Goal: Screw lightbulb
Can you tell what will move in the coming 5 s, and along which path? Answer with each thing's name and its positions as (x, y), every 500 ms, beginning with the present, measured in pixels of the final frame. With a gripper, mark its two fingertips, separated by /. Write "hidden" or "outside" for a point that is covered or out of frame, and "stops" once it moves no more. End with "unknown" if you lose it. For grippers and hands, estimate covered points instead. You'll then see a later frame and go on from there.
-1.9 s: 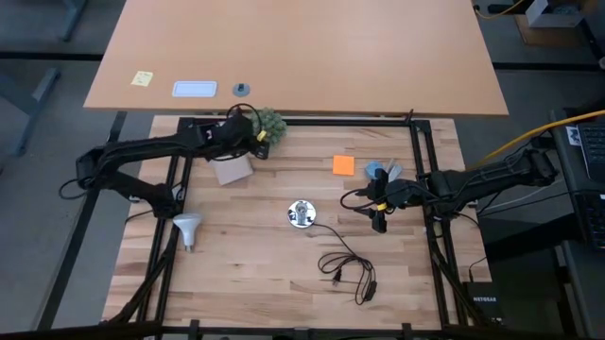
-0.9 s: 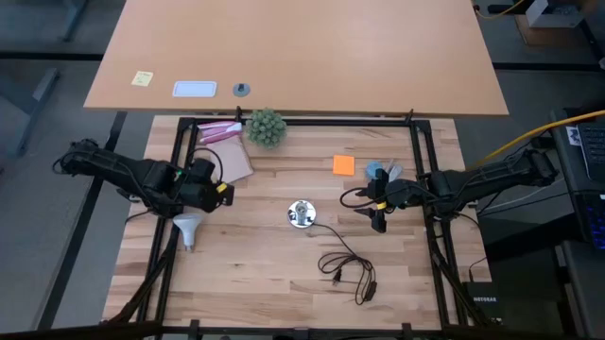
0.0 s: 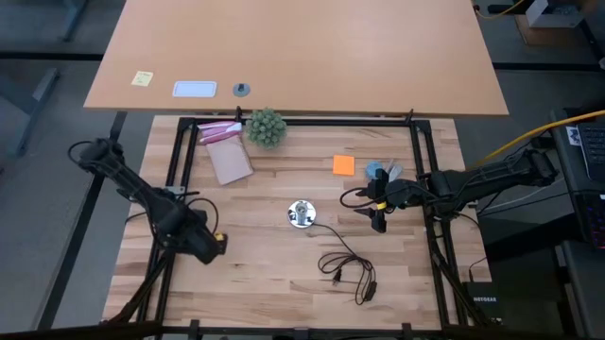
robot's left gripper: (197, 250)/(207, 251) (186, 250)/(196, 250) (189, 251)/(198, 253) (189, 250)/(198, 253) (185, 253)/(194, 256) (178, 252)/(187, 254) (184, 249)/(193, 249) (184, 249)/(193, 249) (185, 247)/(194, 249) (200, 235)/(208, 235) (191, 238)/(200, 236)

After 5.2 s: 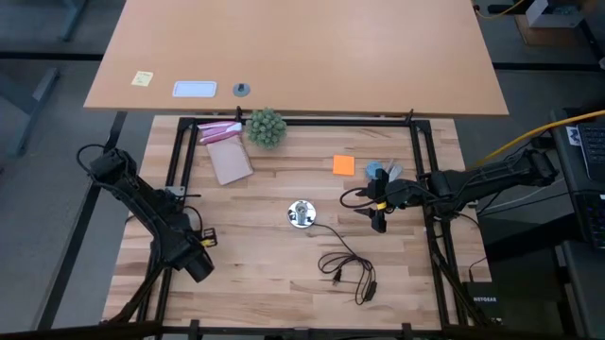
robot's left gripper: (183, 241)/(193, 239) (185, 242)/(194, 240) (181, 241)/(196, 239) (182, 239)/(200, 236) stops

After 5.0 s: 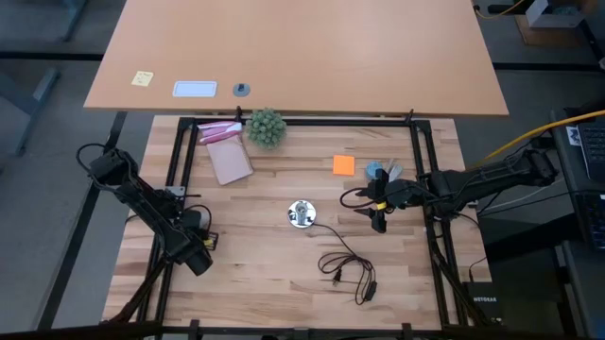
white light bulb: (193, 228) (194, 228) (196, 228) (206, 226) (222, 221) (232, 213) (241, 205) (256, 197) (276, 192) (292, 174) (294, 171)
robot's left gripper: (188, 230)/(199, 232) (188, 230)/(199, 232) (196, 233)/(204, 234) (209, 232)/(217, 233) (231, 228)/(238, 230) (245, 217)/(250, 220) (252, 210)/(257, 215) (261, 196)/(268, 202) (290, 197)/(293, 207) (299, 173)/(303, 181) (297, 175)/(300, 182)
robot's right gripper: (354, 210)/(356, 196) (354, 210)/(356, 196) (354, 210)/(356, 196) (354, 210)/(356, 196) (354, 210)/(356, 196) (354, 210)/(356, 196) (354, 210)/(356, 196) (355, 204)/(357, 189) (393, 168)/(395, 150) (415, 162)/(416, 146) (385, 184)/(388, 169)

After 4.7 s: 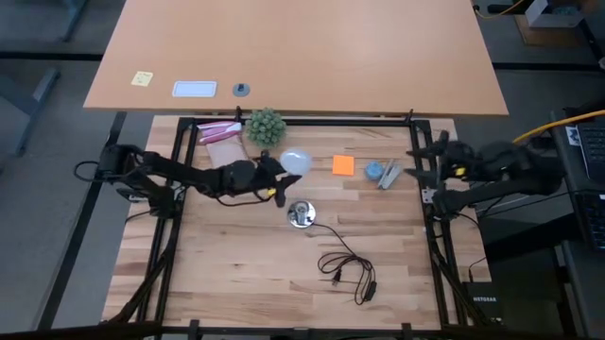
white light bulb: (296, 163) (294, 177) (295, 189) (297, 193) (303, 195) stops
robot's left gripper: (298, 169)/(302, 176) (300, 181)/(302, 188) (302, 195)/(304, 203) (305, 196)/(306, 204) (309, 197)/(311, 205) (307, 198)/(308, 207) stops
robot's right gripper: (402, 171)/(404, 155) (374, 188)/(377, 173) (348, 198)/(353, 184) (331, 210)/(337, 198) (329, 211)/(335, 199) (329, 212)/(335, 200) (326, 211)/(332, 199) (317, 197)/(323, 184) (318, 199)/(324, 186) (327, 220)/(332, 208) (324, 227)/(329, 216)

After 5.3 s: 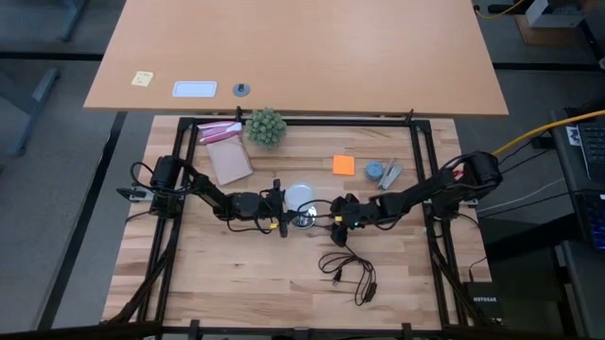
black power cord: (347, 266) (347, 266) (347, 264) (347, 260) (347, 249) (347, 239) (351, 228) (358, 229) (359, 230) (359, 227) (359, 223)
robot's right gripper: (324, 227)/(328, 217) (324, 227)/(328, 218) (326, 212)/(332, 204) (323, 218)/(327, 208) (324, 233)/(327, 224) (325, 216)/(330, 208) (324, 202)/(330, 194) (320, 208)/(324, 199) (324, 222)/(327, 213) (324, 211)/(329, 202) (323, 190)/(329, 182)

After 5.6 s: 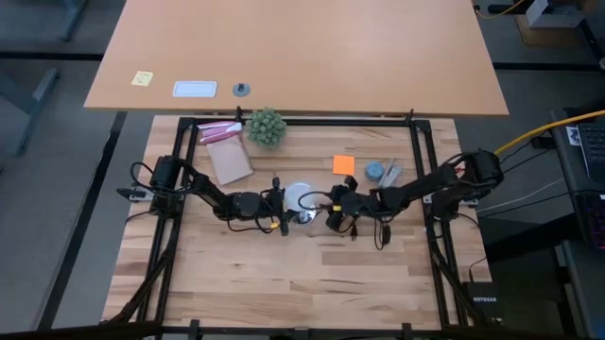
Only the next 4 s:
black power cord: (358, 219) (358, 219) (356, 216) (354, 213) (354, 212) (354, 212) (352, 210) (351, 207) (352, 205)
robot's right gripper: (320, 205)/(324, 195) (318, 218)/(323, 209) (318, 208)/(324, 200) (318, 203)/(323, 196) (315, 209)/(320, 200) (316, 220)/(321, 212) (318, 213)/(323, 204) (321, 195)/(328, 188) (319, 191)/(326, 185)

